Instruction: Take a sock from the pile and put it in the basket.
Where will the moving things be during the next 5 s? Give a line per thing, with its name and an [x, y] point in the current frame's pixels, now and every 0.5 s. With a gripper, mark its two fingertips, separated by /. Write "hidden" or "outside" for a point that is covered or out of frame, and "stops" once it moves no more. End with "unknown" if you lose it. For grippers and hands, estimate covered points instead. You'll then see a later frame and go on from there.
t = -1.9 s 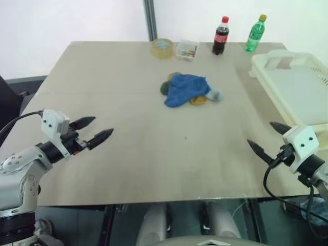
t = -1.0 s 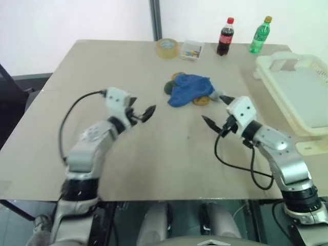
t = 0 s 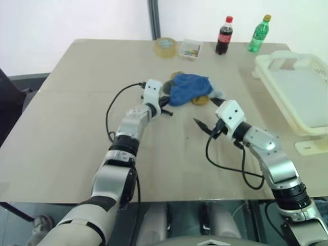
blue sock: [188, 94] [166, 118] [148, 139] [151, 139] [163, 137] [157, 131] [133, 123] [153, 145] [157, 149] [165, 152] [178, 151]
left gripper: [168, 97]/[170, 99] [149, 130]/[151, 132] [123, 139]/[128, 147] [128, 147]/[130, 151] [139, 139]/[141, 144] [132, 126]/[135, 132] [111, 111]/[113, 114] [169, 134]/[172, 141] [141, 138]/[146, 146] [147, 147]/[149, 150] [153, 130]/[159, 137]
right gripper: [193, 118]/[210, 98] [191, 123]/[207, 104] [174, 135]/[186, 117] [175, 135]/[179, 129] [184, 140]/[189, 133] [195, 138]/[202, 127] [205, 133]/[214, 122] [212, 130]/[222, 120] [184, 143]/[190, 130] [185, 149]/[187, 145] [199, 133]/[204, 123]

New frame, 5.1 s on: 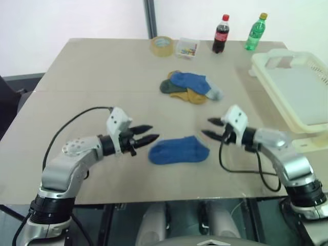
blue sock: [192, 82] [190, 81] [187, 82] [190, 82] [195, 82] [194, 81] [189, 81] [189, 80] [185, 80] stops
left gripper: [153, 127]/[160, 135] [144, 108]/[154, 116] [140, 109]/[151, 116] [144, 101]/[155, 107] [165, 88]/[174, 93] [195, 87]/[199, 92] [170, 85]/[172, 88] [142, 100]/[143, 103] [139, 102]/[140, 105] [140, 103]/[141, 105] [143, 103]/[144, 105]
right gripper: [201, 131]/[207, 119] [196, 92]/[201, 88] [194, 93]/[198, 89] [198, 97]/[203, 90] [209, 102]/[220, 92] [224, 100]/[239, 92] [210, 91]/[222, 82] [190, 89]/[199, 80] [190, 93]/[197, 85] [193, 98]/[198, 92] [193, 101]/[201, 93]

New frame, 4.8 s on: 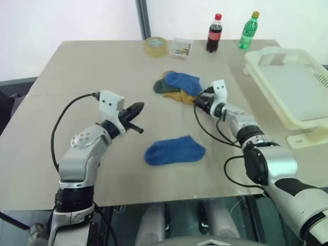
blue sock: [184, 83] [184, 83] [184, 83] [184, 83] [184, 82] [184, 82] [184, 82] [181, 87] [182, 104] [192, 120] [192, 120]
left gripper: [143, 103]/[144, 105] [144, 103]/[145, 105] [144, 103]/[145, 105] [146, 103]/[147, 106] [144, 101]/[149, 105] [143, 99]/[151, 104] [140, 97]/[151, 103] [136, 99]/[147, 104] [136, 104]/[147, 109] [147, 107]/[161, 116] [167, 109]/[176, 115]
right gripper: [193, 101]/[202, 92] [192, 102]/[201, 93] [192, 103]/[200, 94] [191, 103]/[199, 94] [192, 99]/[199, 91] [194, 95]/[199, 89] [194, 92]/[198, 87] [186, 97]/[189, 94] [188, 114]/[191, 112] [209, 128]/[211, 126] [212, 119]/[218, 114]

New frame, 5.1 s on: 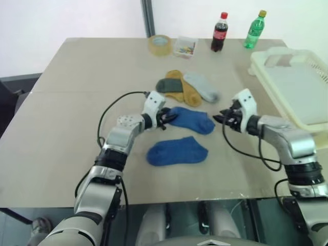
blue sock: [177, 152] [177, 152] [179, 152] [180, 152] [180, 152] [180, 152] [190, 151] [193, 151] [194, 150] [196, 149] [220, 123]
blue sock: [192, 119] [190, 119] [186, 133] [185, 146] [185, 146] [185, 146] [193, 146] [195, 147] [196, 146] [198, 146] [222, 120]
left gripper: [171, 109]/[178, 115] [173, 112]/[175, 114] [164, 127]/[169, 131] [154, 138]/[166, 147] [143, 149]/[156, 161] [154, 147]/[167, 160] [184, 139]/[192, 151] [178, 141]/[185, 152] [178, 146]/[186, 160] [189, 139]/[198, 157] [193, 129]/[204, 148]
right gripper: [212, 116]/[219, 111] [206, 122]/[208, 120] [204, 133]/[206, 131] [203, 143]/[206, 141] [208, 142]/[209, 140] [194, 143]/[195, 141] [194, 145]/[195, 142] [196, 146]/[197, 143] [198, 145]/[203, 138] [200, 142]/[213, 129] [224, 120]/[236, 107]

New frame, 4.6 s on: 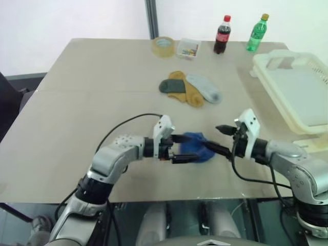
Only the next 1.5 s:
blue sock: [196, 149] [226, 116] [256, 83] [301, 50]
blue sock: [198, 146] [227, 113] [257, 81] [303, 48]
left gripper: [192, 138]/[200, 157] [194, 127]/[204, 146] [196, 116]/[208, 135] [199, 105]/[214, 124]
right gripper: [201, 142]/[215, 127] [230, 114]/[242, 103] [260, 86]/[268, 78] [301, 54]/[306, 50]

